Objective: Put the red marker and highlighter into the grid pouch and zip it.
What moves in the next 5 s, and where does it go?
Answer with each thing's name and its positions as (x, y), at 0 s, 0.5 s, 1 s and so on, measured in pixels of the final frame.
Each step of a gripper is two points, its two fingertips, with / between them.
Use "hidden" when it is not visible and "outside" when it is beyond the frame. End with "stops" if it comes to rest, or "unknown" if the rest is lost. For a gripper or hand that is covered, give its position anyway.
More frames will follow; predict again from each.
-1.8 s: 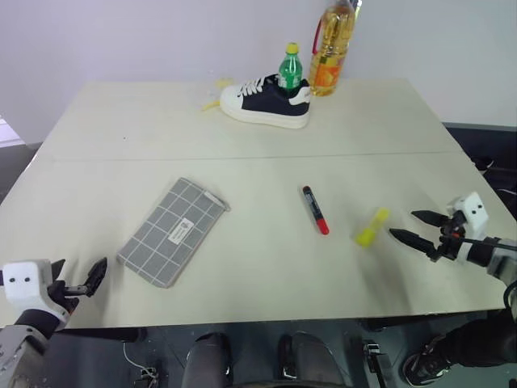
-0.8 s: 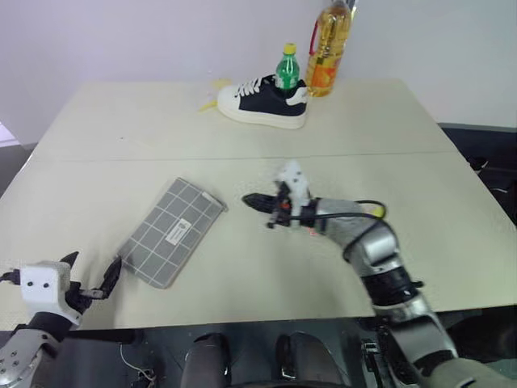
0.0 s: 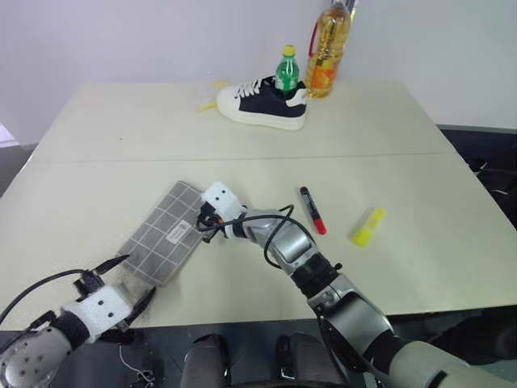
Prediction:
gray grid pouch: (172, 233) (171, 232) (184, 226) (202, 220) (203, 220) (214, 201) (222, 201) (222, 202) stops
left gripper: (129, 255)/(155, 287) (155, 257)/(160, 269) (180, 248)/(178, 253) (200, 235)/(200, 242) (201, 236)/(201, 242) (212, 214)/(215, 220) (208, 216)/(213, 219) (201, 217)/(206, 219) stops
right gripper: (202, 225)/(212, 209) (203, 225)/(213, 211) (221, 206)/(236, 191) (240, 183)/(261, 165) (245, 184)/(253, 178) (225, 187)/(229, 183) (247, 168)/(252, 164) (258, 175)/(271, 166) (269, 180)/(284, 162) (253, 187)/(267, 167) (256, 178)/(260, 175)

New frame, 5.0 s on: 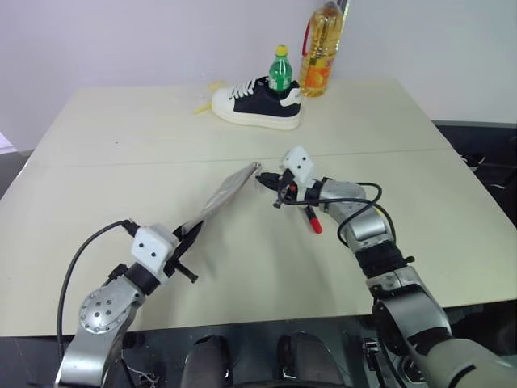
gray grid pouch: (218, 200) (230, 198) (242, 196) (256, 194) (239, 189) (234, 186) (235, 185) (236, 186) (238, 187) (238, 191) (241, 195)
red and black marker: (309, 210) (309, 210) (311, 210) (312, 210) (312, 210) (312, 210) (309, 200) (303, 178) (297, 172) (285, 182) (288, 180)
left gripper: (198, 219)/(204, 221) (202, 211)/(208, 213) (217, 209)/(222, 212) (230, 209)/(234, 212) (216, 205)/(221, 207) (212, 203)/(217, 205) (213, 202)/(218, 203) (215, 203)/(220, 204) (217, 205)/(222, 206) (221, 211)/(226, 214) (224, 215)/(229, 219)
right gripper: (256, 178)/(260, 175) (249, 201)/(252, 197) (234, 212)/(237, 209) (228, 217)/(232, 214) (267, 199)/(273, 179) (296, 209)/(308, 193) (309, 206)/(316, 199) (305, 184)/(310, 176) (300, 177)/(304, 169) (291, 185)/(294, 177) (294, 183)/(297, 175)

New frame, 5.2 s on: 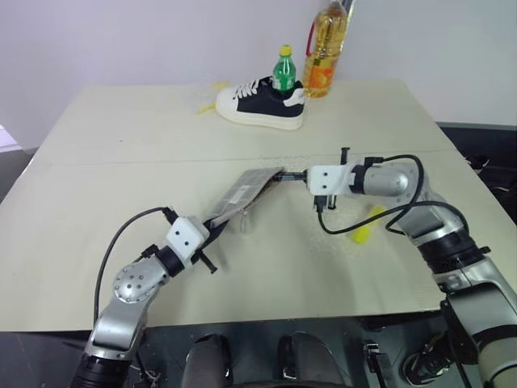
gray grid pouch: (242, 196) (250, 196) (257, 196) (263, 198) (276, 196) (276, 198) (272, 195) (268, 192) stops
red and black marker: (294, 176) (279, 189) (268, 193) hidden hidden hidden hidden hidden hidden hidden hidden
yellow highlighter: (368, 227) (368, 227) (368, 227) (368, 227) (369, 226) (366, 200) (343, 192) (322, 188) (322, 188) (325, 182) (317, 183)
left gripper: (225, 215)/(229, 219) (228, 213)/(233, 218) (230, 216)/(234, 221) (242, 214)/(246, 219) (254, 213)/(259, 217) (250, 213)/(256, 218) (245, 209)/(251, 213) (241, 205)/(246, 209) (241, 205)/(246, 209) (242, 207)/(247, 210) (243, 209)/(248, 213)
right gripper: (300, 179)/(302, 171) (271, 192)/(272, 186) (273, 207)/(268, 173) (335, 191)/(355, 163) (359, 217)/(377, 213) (357, 200)/(370, 196) (338, 196)/(345, 187) (321, 195)/(324, 181) (320, 195)/(323, 181) (323, 188)/(326, 175) (315, 189)/(318, 175)

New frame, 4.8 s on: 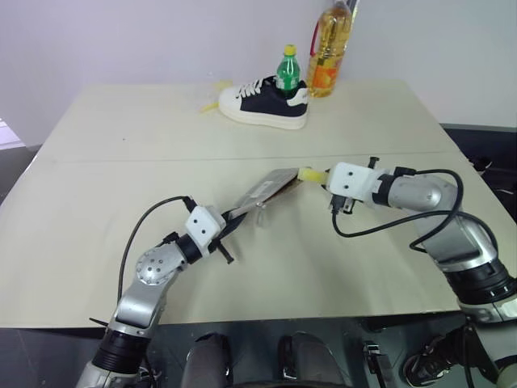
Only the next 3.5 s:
gray grid pouch: (265, 192) (270, 194) (276, 200) (271, 188) (265, 156) (263, 175) (260, 194) (258, 209)
red and black marker: hidden (283, 188) hidden (284, 183) (279, 145) hidden hidden hidden
yellow highlighter: (323, 178) (307, 190) (293, 201) (279, 183) (273, 149) hidden hidden hidden
left gripper: (243, 209)/(248, 213) (244, 209)/(249, 213) (246, 210)/(251, 215) (242, 196)/(247, 196) (242, 170)/(246, 169) (223, 184)/(234, 191) (203, 199)/(223, 214) (174, 213)/(201, 233)
right gripper: (321, 184)/(325, 171) (305, 196)/(309, 183) (289, 208)/(286, 190) (301, 170)/(314, 128) (258, 194)/(279, 175) (282, 200)/(300, 178) (306, 207)/(322, 181) (326, 212)/(342, 183)

